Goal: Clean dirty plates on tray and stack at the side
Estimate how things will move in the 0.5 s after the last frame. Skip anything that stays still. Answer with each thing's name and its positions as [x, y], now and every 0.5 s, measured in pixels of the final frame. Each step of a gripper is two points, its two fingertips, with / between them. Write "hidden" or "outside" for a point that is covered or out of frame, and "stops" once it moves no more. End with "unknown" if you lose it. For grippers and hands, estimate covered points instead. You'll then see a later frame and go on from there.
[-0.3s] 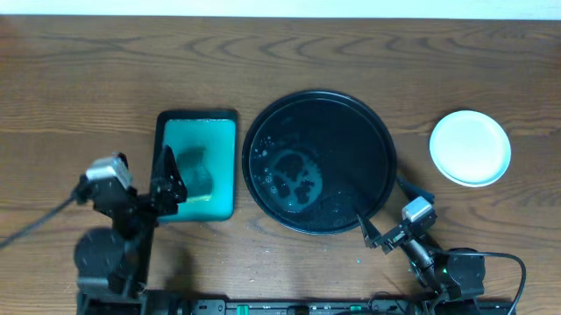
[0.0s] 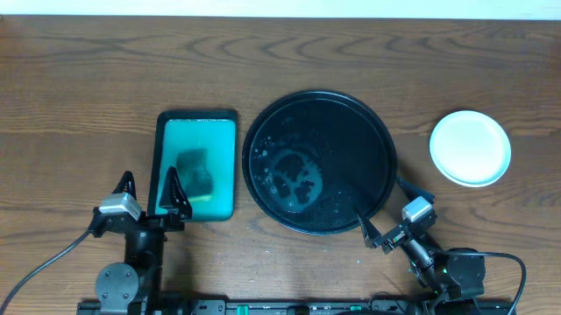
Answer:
robot's left gripper: [126, 177]/[166, 173] [148, 184]/[184, 179]

